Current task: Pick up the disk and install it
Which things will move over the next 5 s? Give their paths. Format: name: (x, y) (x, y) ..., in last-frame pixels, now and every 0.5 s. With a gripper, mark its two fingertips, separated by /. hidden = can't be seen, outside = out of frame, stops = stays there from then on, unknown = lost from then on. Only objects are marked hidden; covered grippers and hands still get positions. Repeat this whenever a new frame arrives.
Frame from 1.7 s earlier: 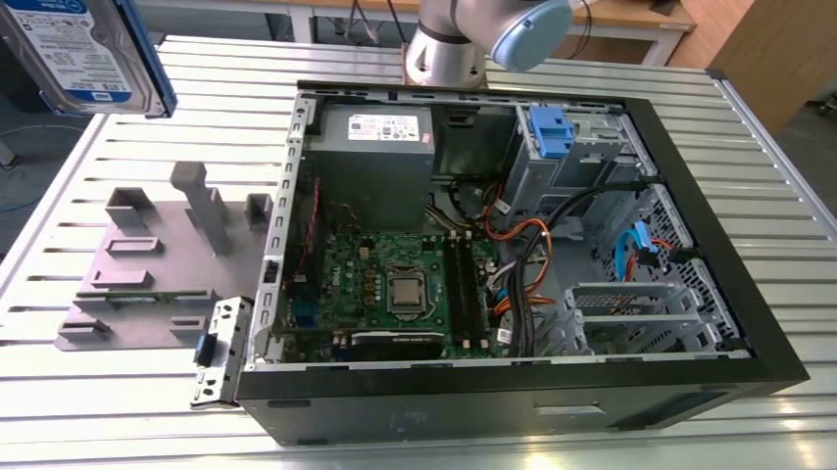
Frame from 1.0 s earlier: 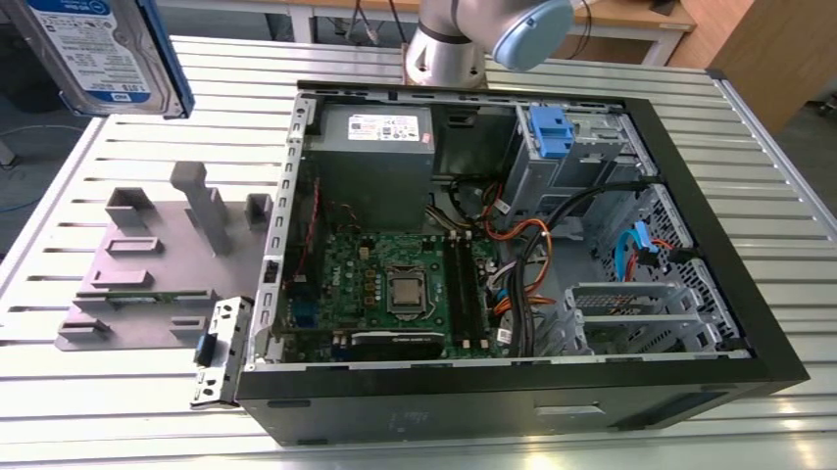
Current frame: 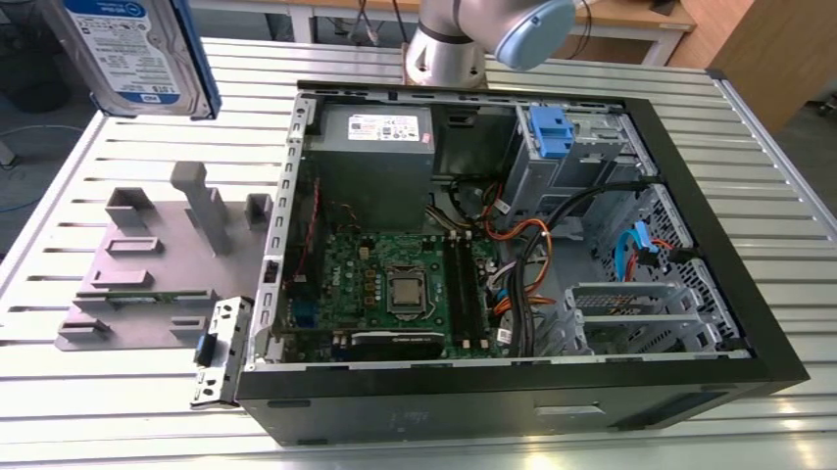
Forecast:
hard disk in blue caddy: (123, 40) (139, 40) (152, 40) (158, 40) (164, 40) (170, 40) (171, 40) (180, 40) (196, 41) (222, 41) (247, 42)

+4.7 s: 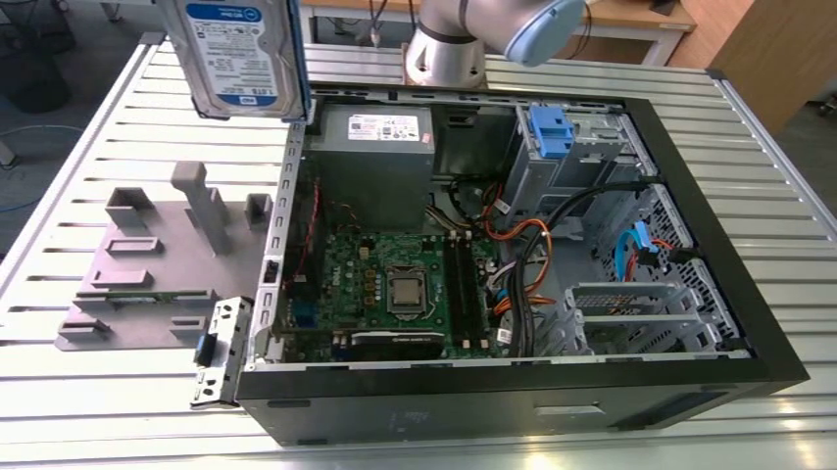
hard disk in blue caddy: (233, 42) (257, 42) (281, 43) (305, 44) (328, 45) (352, 46) (378, 47) (404, 48) (428, 48) (452, 49) (468, 50)
gripper: outside outside/(235, 0) outside/(262, 2) outside/(290, 4) outside/(319, 6) outside/(347, 8) outside/(375, 9) outside/(402, 11) outside/(428, 13) outside/(455, 15) (475, 0)/(478, 16)

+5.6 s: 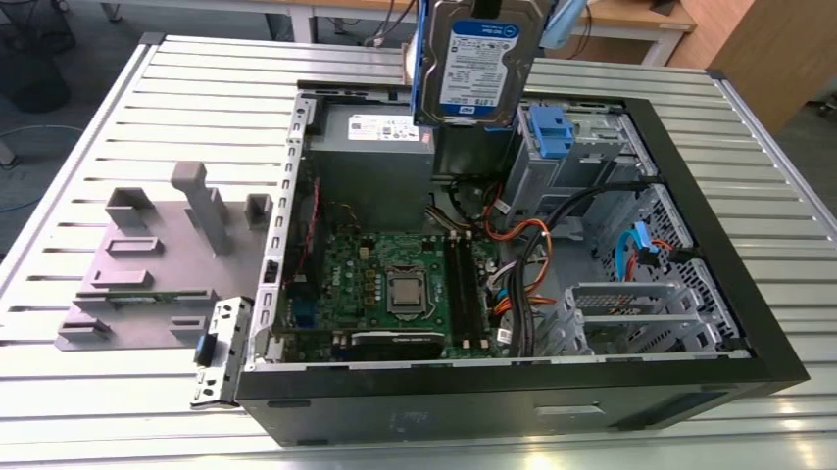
hard disk in blue caddy: (480, 51) (482, 56) (484, 62) (485, 67) (488, 75) (491, 87) (494, 98) (498, 112) (502, 126) (506, 140) (510, 156)
gripper: (479, 1)/(483, 17) (479, 1)/(483, 17) (481, 7)/(484, 23) (483, 14)/(486, 31) (485, 24)/(489, 42) (488, 35)/(493, 54) (492, 47)/(496, 67) (495, 60)/(500, 82) (498, 74)/(504, 97) (502, 88)/(508, 113) (507, 104)/(513, 130)

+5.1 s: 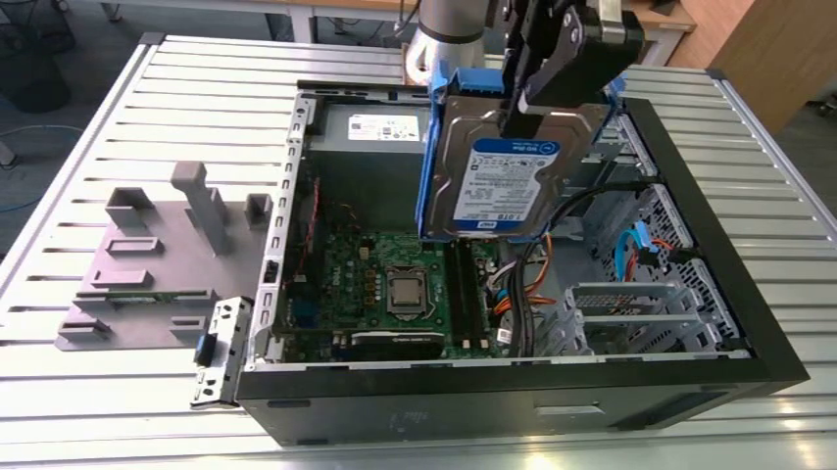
hard disk in blue caddy: (511, 159) (514, 178) (517, 194) (519, 208) (521, 212) (524, 213) (534, 213) (555, 214) (578, 216) (601, 218) (624, 221)
gripper: (507, 107)/(514, 134) (512, 125)/(519, 153) (516, 139)/(523, 169) (520, 154)/(528, 186) (522, 162)/(530, 195) (522, 162)/(530, 195) (534, 163)/(543, 196) (557, 164)/(566, 196) (579, 166)/(590, 199) (598, 170)/(610, 202) (624, 173)/(638, 205)

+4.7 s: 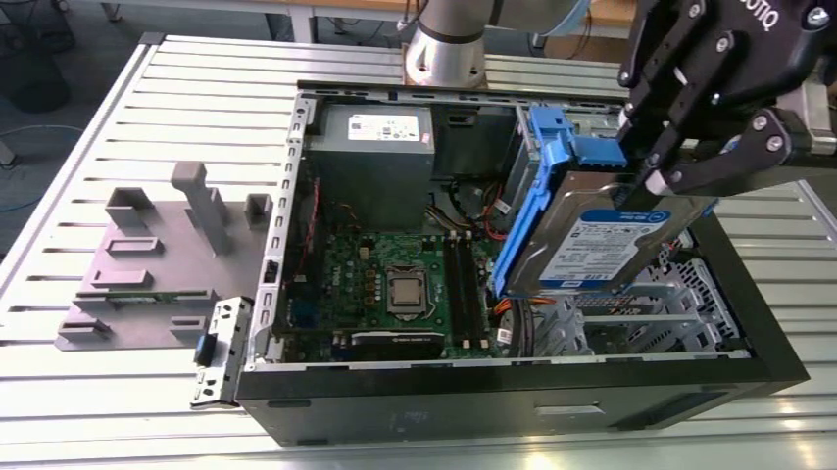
hard disk in blue caddy: (611, 219) (632, 222) (654, 224) (675, 227) (695, 229) (700, 232) (701, 234) (702, 237) (702, 239) stops
gripper: (609, 171)/(622, 203) (634, 174)/(648, 206) (661, 177)/(676, 209) (686, 180)/(702, 211) (710, 183)/(727, 214) (720, 188)/(738, 218) (719, 190)/(737, 221) (718, 192)/(736, 223) (715, 196)/(732, 226) (712, 198)/(729, 229) (710, 199)/(727, 230)

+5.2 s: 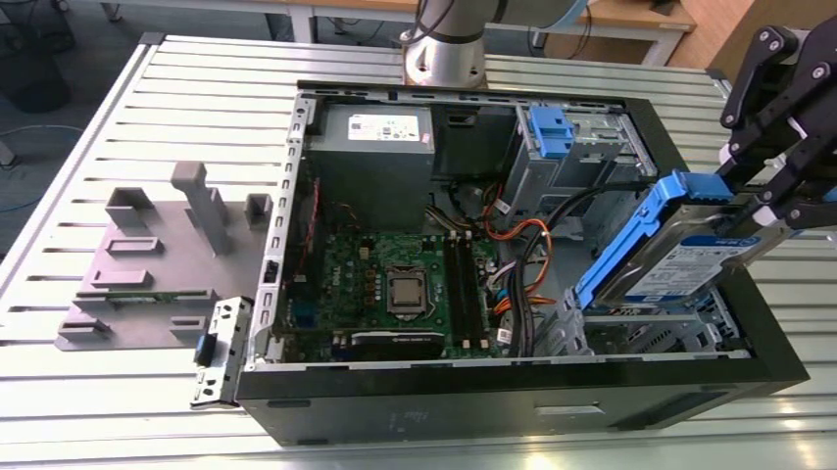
hard disk in blue caddy: (697, 243) (695, 244) (692, 245) (688, 249) (682, 255) (674, 261) (668, 266) (662, 272) (657, 277) (651, 282) (646, 287)
gripper: (710, 200)/(726, 230) (709, 201)/(725, 231) (706, 204)/(722, 234) (704, 206)/(720, 236) (698, 213)/(713, 243) (691, 221)/(705, 251) (683, 229)/(697, 258) (677, 235)/(690, 264) (670, 242)/(683, 271) (664, 249)/(676, 277) (658, 255)/(670, 282)

